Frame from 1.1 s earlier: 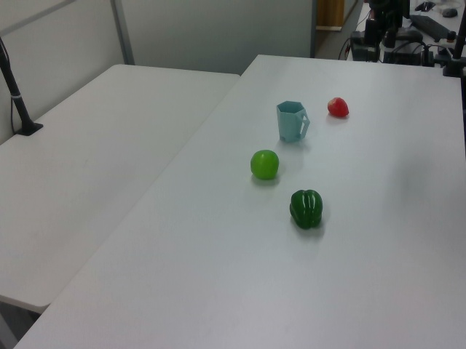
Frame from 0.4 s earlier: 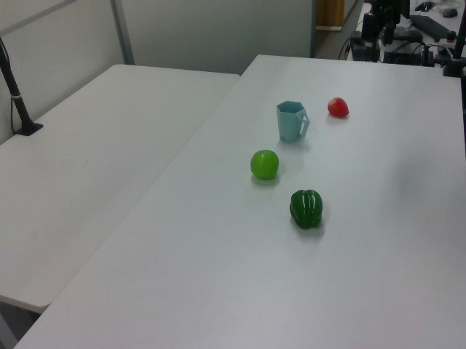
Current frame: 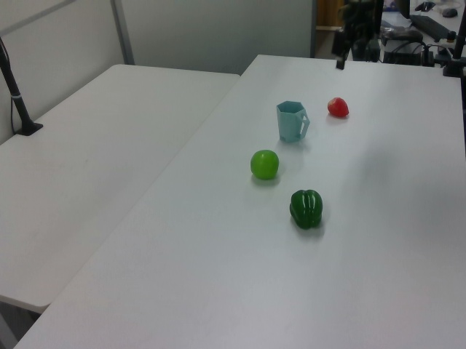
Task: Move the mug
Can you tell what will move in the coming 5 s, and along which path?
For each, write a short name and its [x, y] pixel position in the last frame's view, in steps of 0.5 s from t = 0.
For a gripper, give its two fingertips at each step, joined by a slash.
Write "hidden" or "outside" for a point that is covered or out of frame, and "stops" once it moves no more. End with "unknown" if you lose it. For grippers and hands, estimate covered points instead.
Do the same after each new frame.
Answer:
teal hexagonal mug: [292, 121] [292, 121] [292, 121] [292, 121] [292, 121] [292, 121] [290, 121] [292, 108] [297, 95] [312, 118] [341, 129]
gripper: [358, 60]/[339, 70] [331, 93]/[310, 103] [321, 106]/[300, 115] [316, 115]/[295, 125] [312, 121]/[295, 128] [308, 127]/[298, 132] [306, 129]/[300, 131] [304, 118]/[298, 121] [314, 100]/[308, 103] [331, 122]/[326, 125] [362, 131]/[358, 135]

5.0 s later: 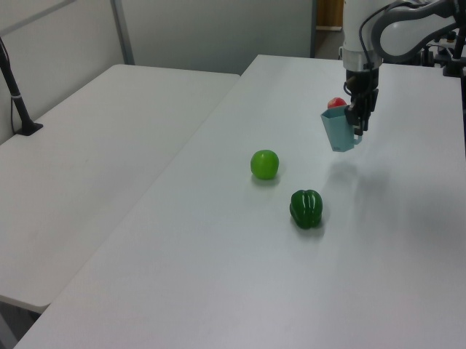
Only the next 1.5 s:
teal hexagonal mug: [340, 129] [350, 143] [351, 145] [355, 146]
gripper: [361, 130]/[357, 134] [372, 143]/[368, 147] [373, 145]/[368, 151] [375, 128]/[361, 143]

